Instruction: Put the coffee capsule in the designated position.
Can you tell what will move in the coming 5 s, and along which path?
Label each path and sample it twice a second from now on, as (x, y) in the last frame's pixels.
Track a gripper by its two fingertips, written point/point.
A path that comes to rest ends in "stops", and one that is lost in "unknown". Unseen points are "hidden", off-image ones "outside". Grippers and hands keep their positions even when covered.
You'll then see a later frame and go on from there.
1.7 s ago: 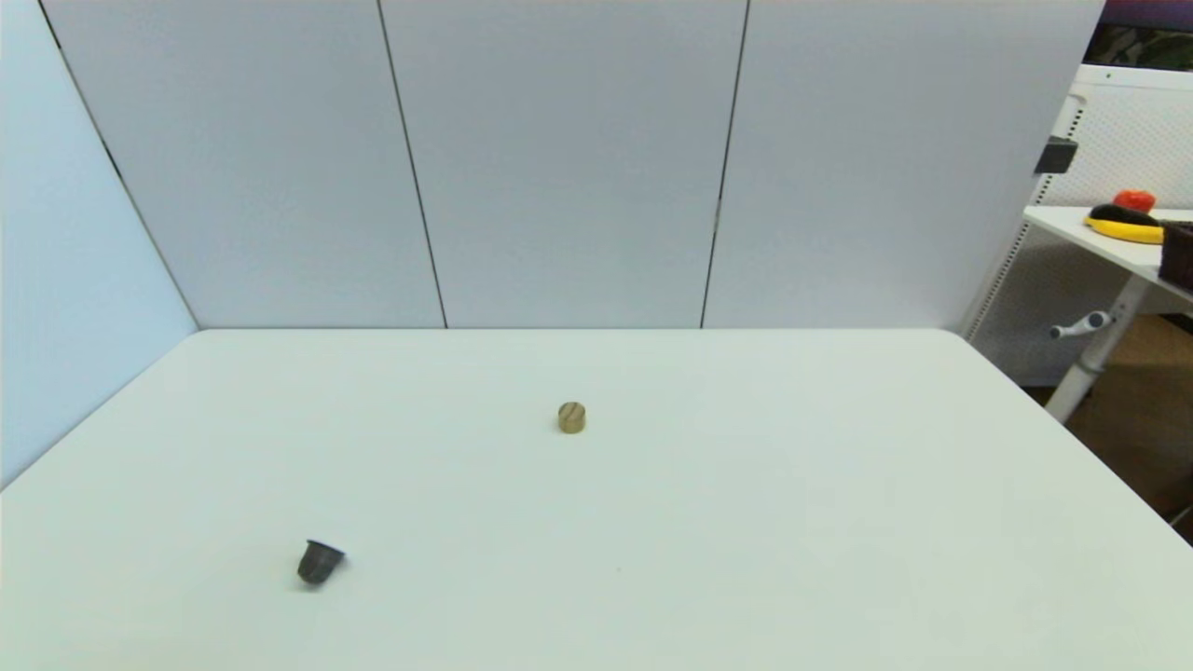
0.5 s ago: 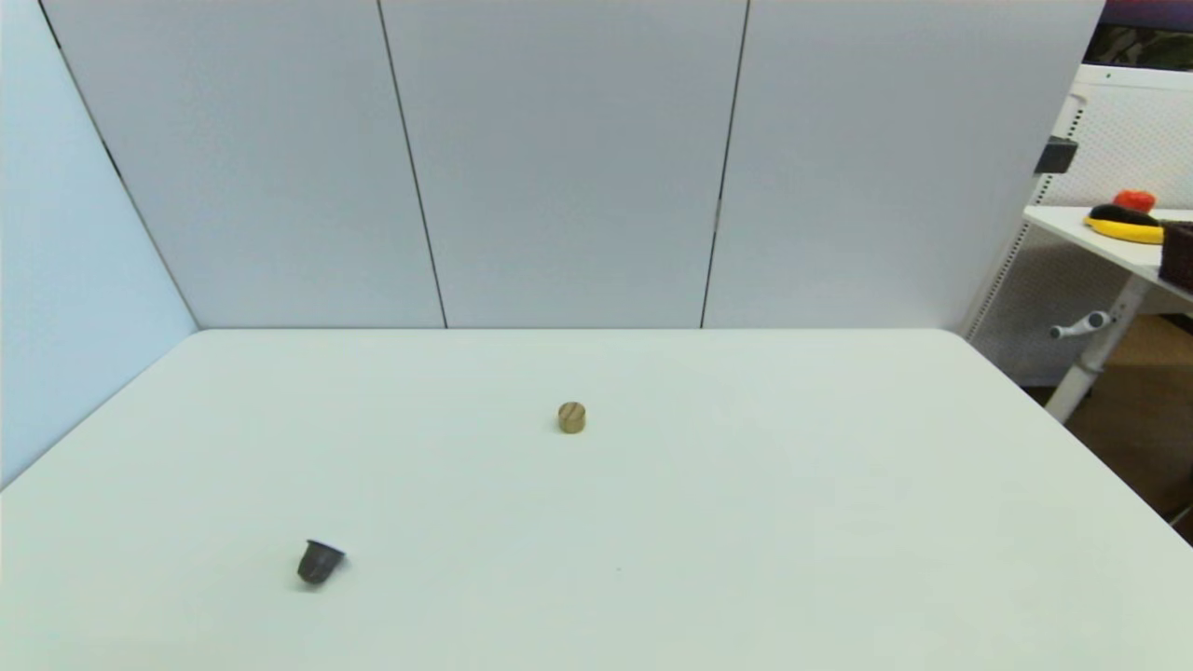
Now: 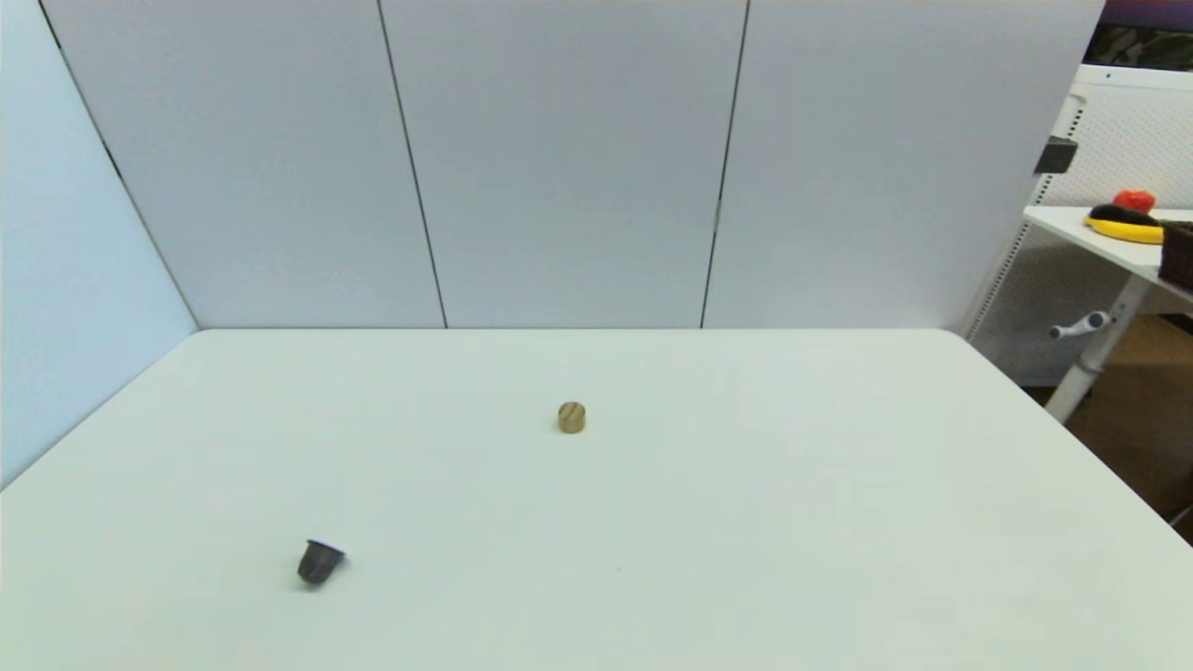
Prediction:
robot's left gripper: outside outside/(100, 573) (115, 534)/(213, 590) (173, 557)/(251, 620) (234, 533)/(304, 586) (270, 510)/(339, 554) (273, 525)/(342, 569) (267, 537)/(337, 581) (270, 540)/(343, 583) (277, 540)/(350, 585) (287, 546)/(342, 579)

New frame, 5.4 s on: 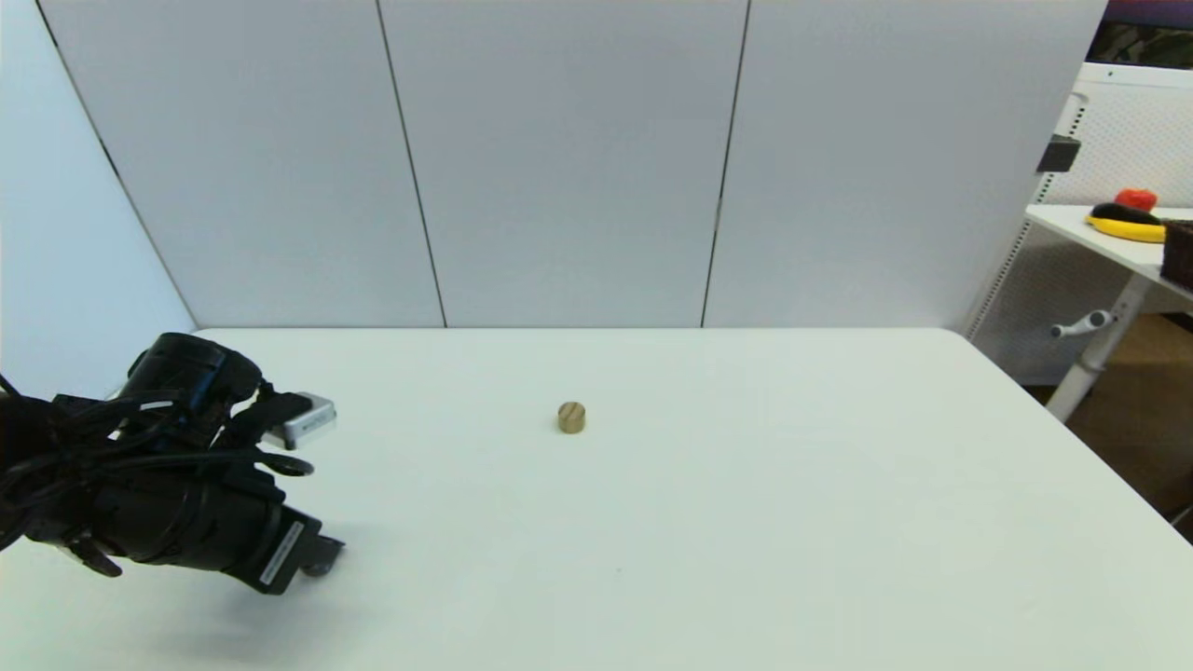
dark coffee capsule: (321, 554) (358, 486) (395, 418) (425, 363) hidden hidden hidden hidden hidden hidden (583, 367)
robot's left gripper: (316, 543)/(335, 554) (321, 535)/(339, 546) (344, 461)/(362, 472) (427, 350)/(444, 360) (513, 323)/(529, 332) (561, 342)/(576, 351) (582, 352)/(596, 361) (583, 357)/(596, 366) (573, 354)/(603, 373) (558, 323)/(606, 353) (459, 311)/(527, 354)

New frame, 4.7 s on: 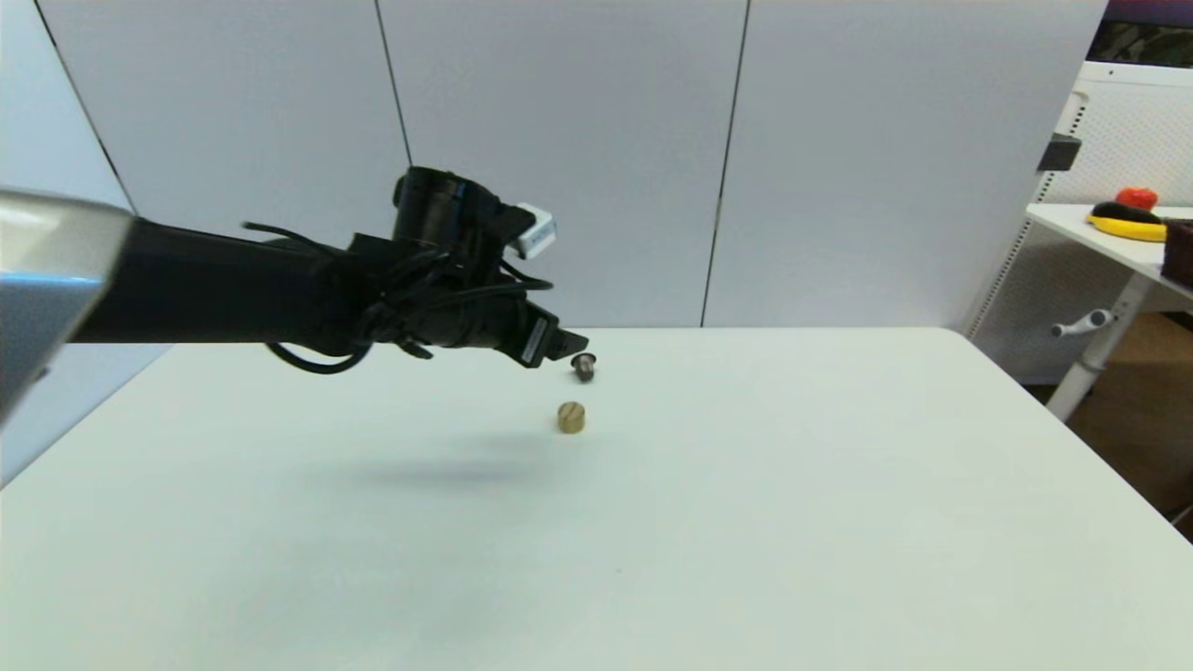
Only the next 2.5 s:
robot's left gripper: (532, 307)/(588, 342) (338, 345)/(421, 401) (15, 528)/(139, 592) outside outside outside

